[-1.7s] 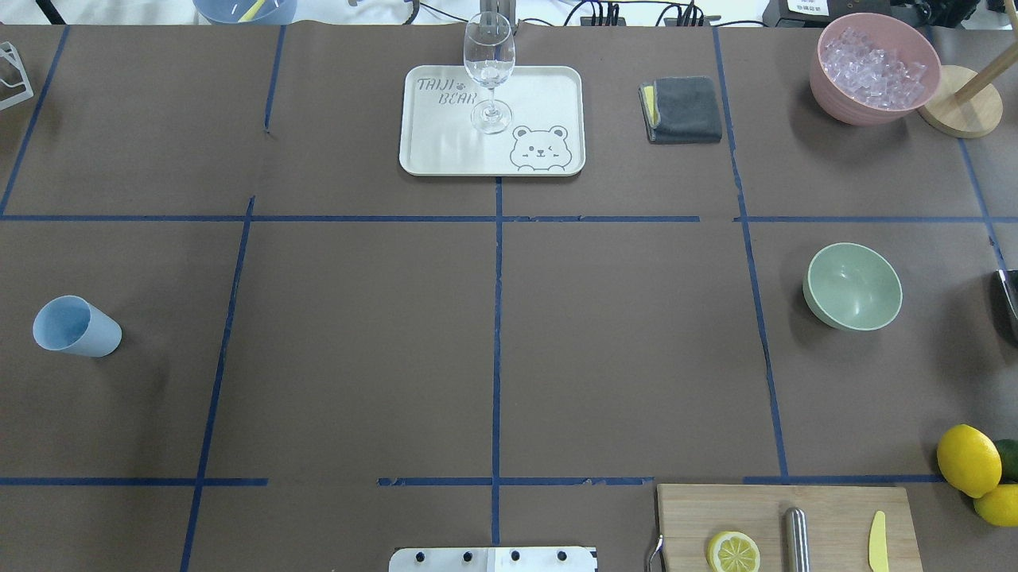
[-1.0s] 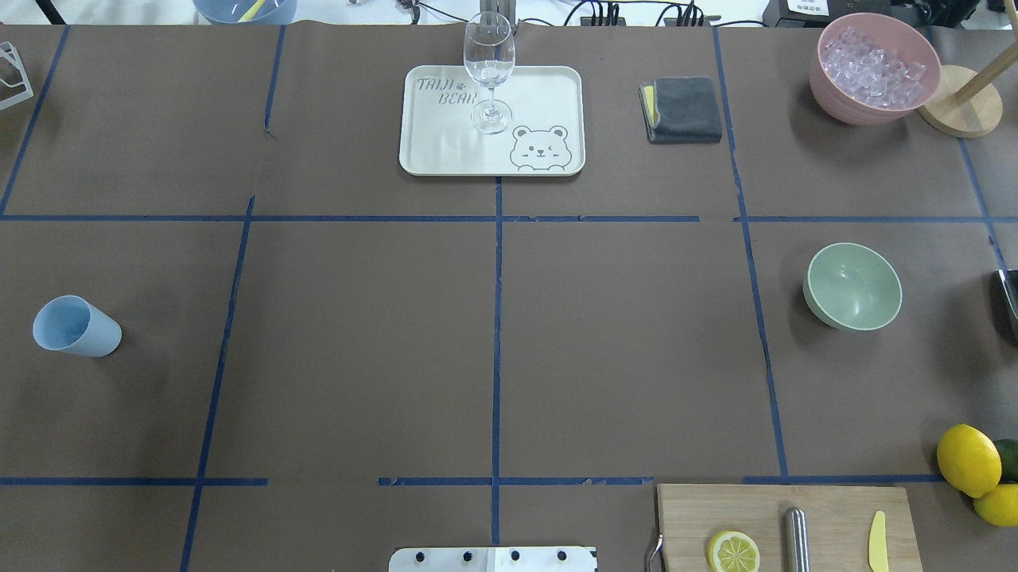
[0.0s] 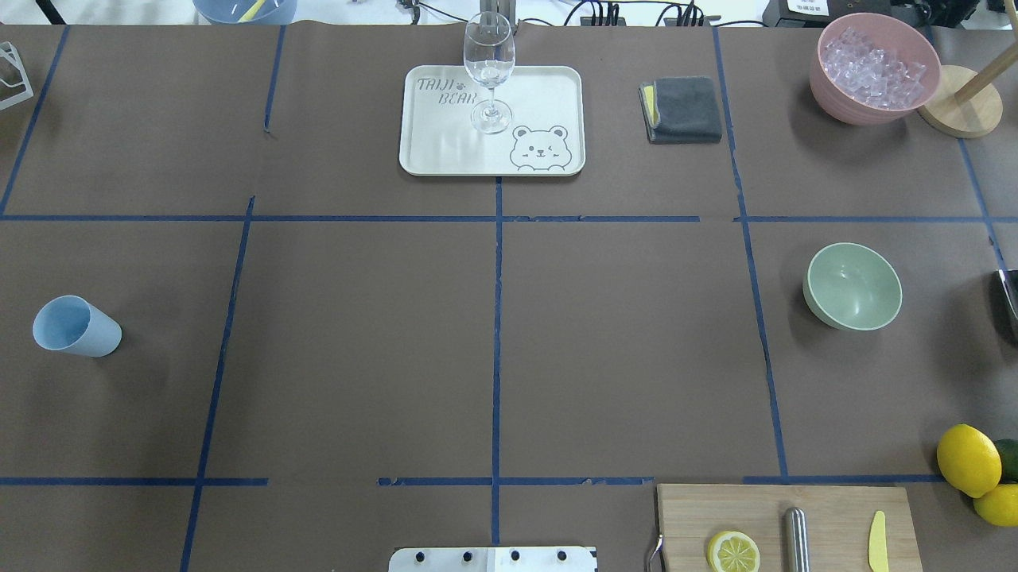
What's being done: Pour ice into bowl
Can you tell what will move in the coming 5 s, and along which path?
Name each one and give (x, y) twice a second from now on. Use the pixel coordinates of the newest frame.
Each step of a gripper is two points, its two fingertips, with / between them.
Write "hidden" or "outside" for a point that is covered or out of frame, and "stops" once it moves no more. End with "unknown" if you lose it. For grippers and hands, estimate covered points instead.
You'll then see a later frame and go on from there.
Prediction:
green bowl: (853, 288) (853, 288) (853, 288) (853, 288) (848, 287) (811, 280) (697, 262) (586, 259) (525, 279) (509, 290) (478, 305)
robot's right gripper: outside outside (931, 260)/(985, 253) (880, 272)/(931, 271) (868, 289)/(901, 287) (854, 280)/(856, 280) (742, 262)/(745, 262) (617, 274)/(619, 275) (554, 303)/(556, 304) (538, 315)/(540, 316) (517, 322)/(520, 323)

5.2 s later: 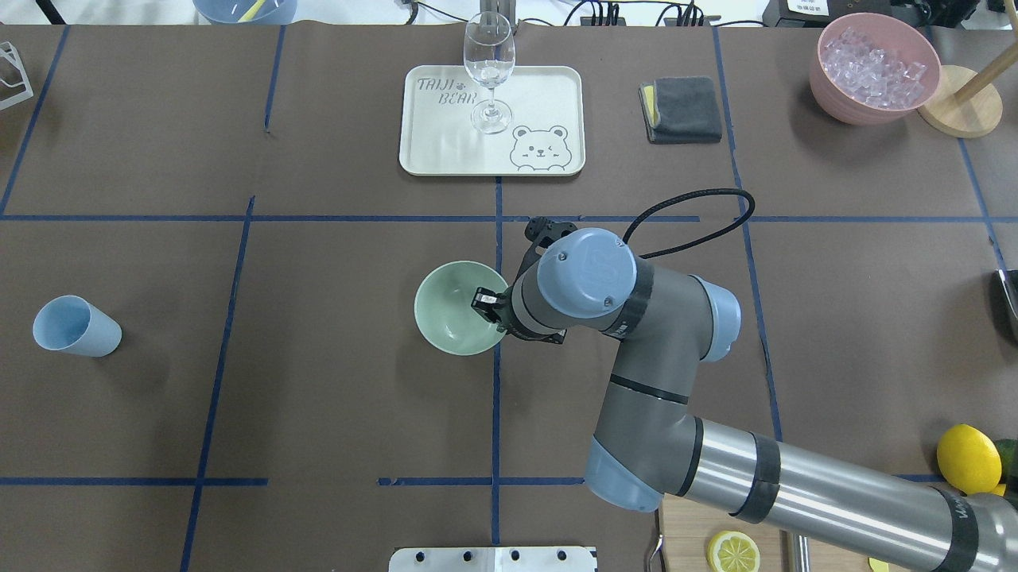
green bowl: (461, 308) (440, 317) stops
robot's left gripper: outside outside/(2, 276) outside/(21, 289) outside/(18, 305) outside/(35, 315) (4, 338)/(72, 337) outside/(58, 341) (28, 354)/(91, 354) (42, 362)/(104, 364) (47, 360)/(109, 361) (41, 345)/(105, 345)
robot's right gripper: (504, 326)/(507, 327) (479, 331)/(483, 333) (459, 302)/(508, 323) (529, 249)/(590, 280) (582, 228)/(644, 259) (583, 226)/(645, 256) (580, 225)/(642, 255) (578, 228)/(640, 258) (595, 208)/(657, 240) (665, 200)/(730, 221) (721, 206)/(789, 219)

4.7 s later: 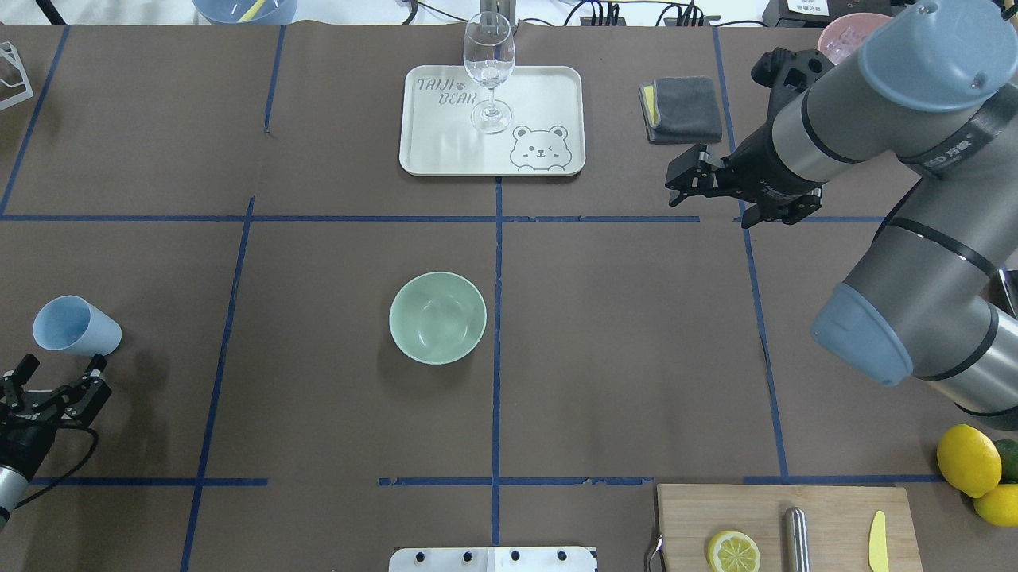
light blue cup: (76, 326) (74, 323) (72, 320) (71, 317) (73, 314) (118, 295) (200, 261) (287, 254) (346, 262) (381, 273) (373, 274)
ice cubes: hidden hidden hidden hidden hidden hidden (215, 267) (286, 261) (326, 261) hidden hidden
robot's left gripper: (38, 350)/(102, 350) (45, 341)/(108, 340) (52, 326)/(115, 324) (52, 314)/(116, 311) (64, 312)/(122, 309) (92, 286)/(138, 290) (192, 245)/(238, 260) (277, 224)/(322, 249) (348, 237)/(378, 268) (375, 241)/(383, 274) (379, 241)/(369, 272)
robot's right gripper: (692, 202)/(760, 218) (736, 208)/(805, 219) (740, 208)/(809, 219) (740, 209)/(809, 220) (733, 209)/(802, 219) (727, 211)/(796, 221) (727, 212)/(796, 221) (732, 212)/(800, 221) stops

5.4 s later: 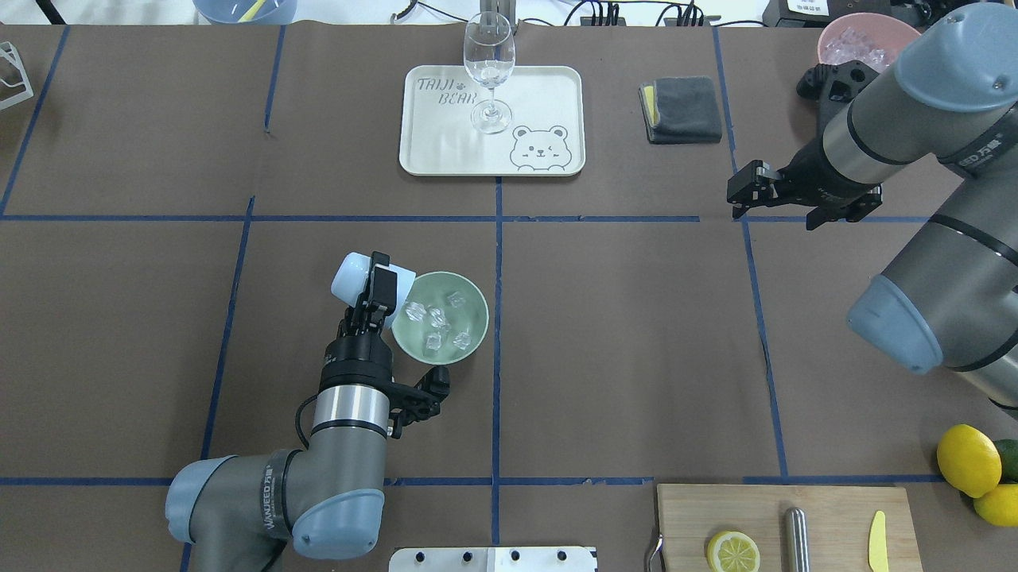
light blue cup: (372, 284) (376, 295) (366, 291) (333, 288) (295, 295) (217, 306) (103, 317) (54, 313) (59, 316) (63, 318) (66, 320)
robot's left gripper: (382, 256)/(365, 284) (387, 267)/(367, 293) (367, 257)/(368, 288) (315, 258)/(348, 288) (259, 280)/(306, 299) (174, 302)/(224, 311) (105, 311)/(152, 314) (52, 305)/(99, 306) (69, 309)/(114, 311) stops

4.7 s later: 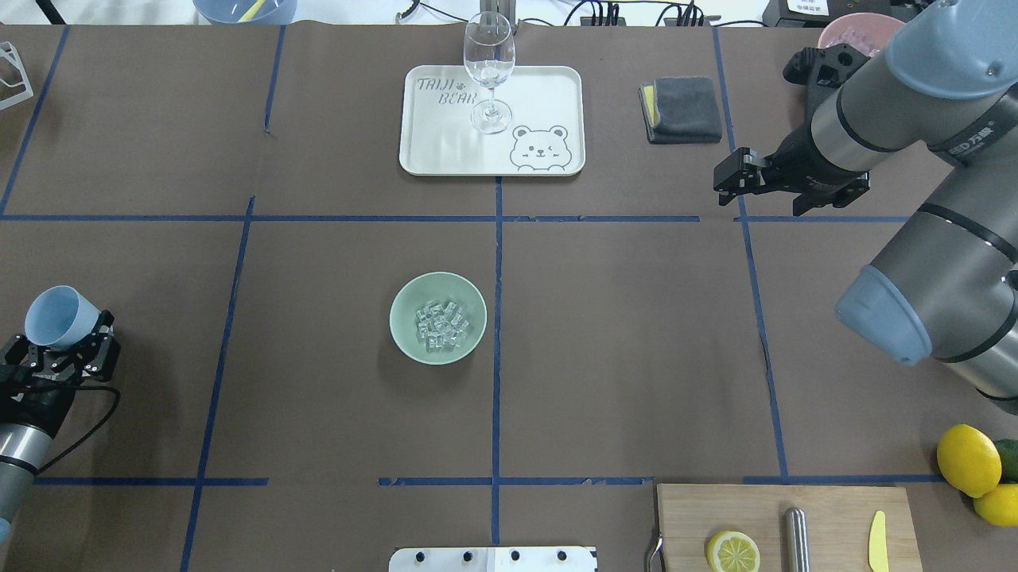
robot's left gripper: (67, 310)/(113, 312) (70, 312)/(114, 313) (73, 313)/(118, 315) (77, 315)/(122, 317) (75, 314)/(135, 320) (57, 315)/(119, 323) (50, 331)/(110, 342) (49, 350)/(107, 367) (20, 378)/(73, 408) outside/(5, 399) outside
robot's right gripper: (724, 201)/(791, 210) (722, 203)/(789, 212) (722, 204)/(789, 212) (721, 203)/(788, 211) (720, 202)/(788, 211) (720, 202)/(788, 211) (720, 202)/(787, 211) (718, 201)/(785, 210) (717, 202)/(785, 211) (700, 211)/(767, 220) (644, 243)/(711, 252)

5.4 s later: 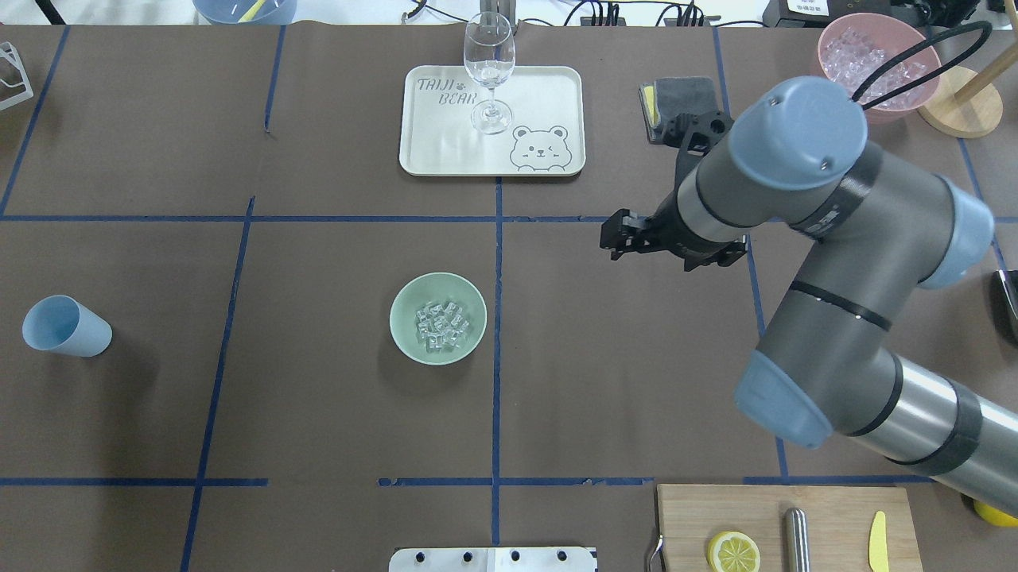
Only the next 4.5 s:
green bowl: (437, 318) (437, 318) (437, 318) (438, 318) (437, 294) (538, 283) (657, 283) (773, 287) (864, 290) (850, 295)
ice cubes: (441, 326) (441, 326) (441, 326) (441, 326) (436, 310) (533, 299) (647, 299) (759, 301) (847, 304) (832, 309)
robot's right gripper: (567, 272)/(633, 284) (478, 289)/(539, 303) (464, 311)/(522, 323) (467, 335)/(505, 343) (480, 313)/(483, 313) (569, 291)/(571, 292) (756, 282)/(759, 282) (891, 283)/(893, 283) (897, 284)/(900, 284) (874, 292)/(877, 292)

